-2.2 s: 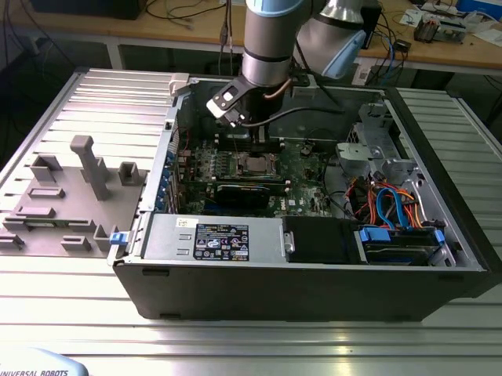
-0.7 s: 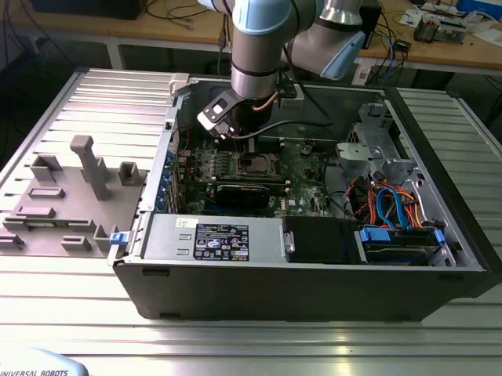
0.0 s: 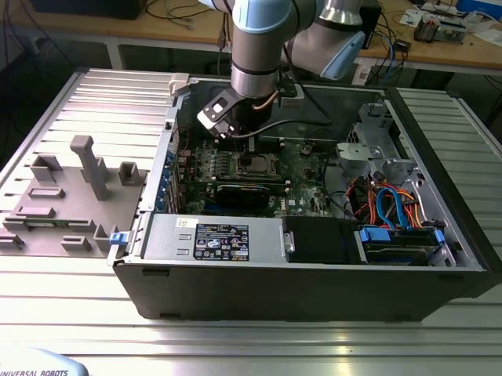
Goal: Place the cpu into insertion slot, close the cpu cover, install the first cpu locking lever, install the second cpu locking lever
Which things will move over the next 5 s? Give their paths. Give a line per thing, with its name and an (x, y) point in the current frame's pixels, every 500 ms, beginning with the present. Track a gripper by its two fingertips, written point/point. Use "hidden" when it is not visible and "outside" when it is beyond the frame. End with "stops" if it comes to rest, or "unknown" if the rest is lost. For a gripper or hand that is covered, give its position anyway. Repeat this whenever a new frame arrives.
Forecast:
gripper: (245, 164)/(245, 162) (247, 163)/(247, 161) (254, 163)/(254, 161) (259, 163)/(258, 161) (259, 163)/(259, 161) (260, 163)/(260, 161) (261, 164)/(260, 161) stops

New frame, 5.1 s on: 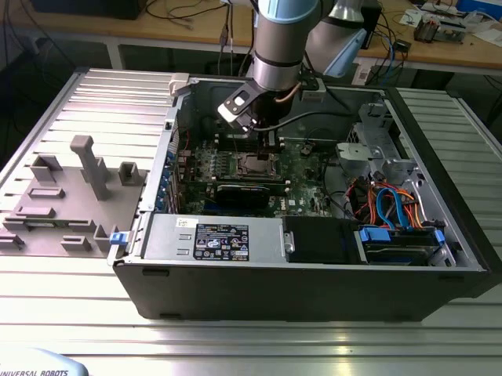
gripper: (262, 159)/(262, 157) (262, 157)/(262, 155) (263, 154)/(262, 152) (263, 152)/(263, 149) (264, 148)/(263, 146) stops

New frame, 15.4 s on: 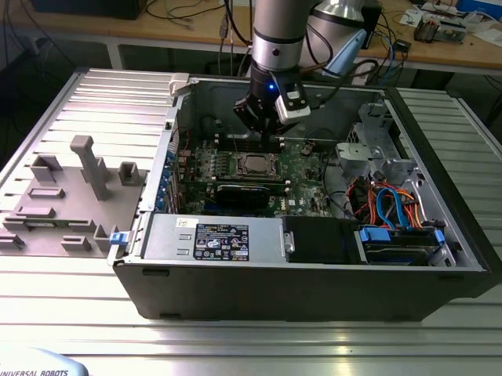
gripper: (264, 146)/(264, 146) (263, 146)/(262, 146) (258, 146)/(258, 146) (257, 146)/(257, 146) (250, 146)/(250, 146) (243, 145)/(242, 145) (231, 145)/(231, 145) (225, 144)/(225, 144) (224, 140)/(224, 140) (224, 135)/(224, 135) (225, 135)/(225, 135)

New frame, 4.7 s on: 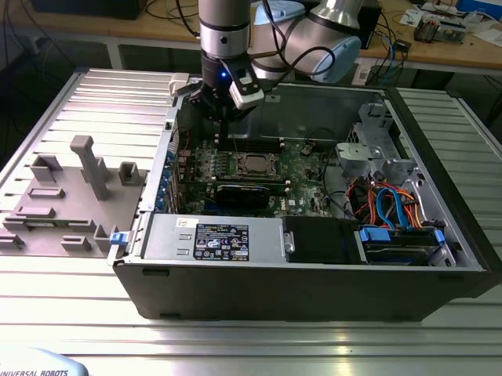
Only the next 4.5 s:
metal cpu locking lever: (234, 140) (235, 140) (236, 140) (237, 140) (238, 139) (239, 139) (239, 139) (243, 142) (248, 144) (253, 147)
gripper: (224, 135)/(224, 135) (226, 135)/(226, 135) (229, 135)/(229, 135) (232, 136)/(232, 135) (233, 136)/(233, 136) (233, 136)/(233, 136) (235, 136)/(235, 136) stops

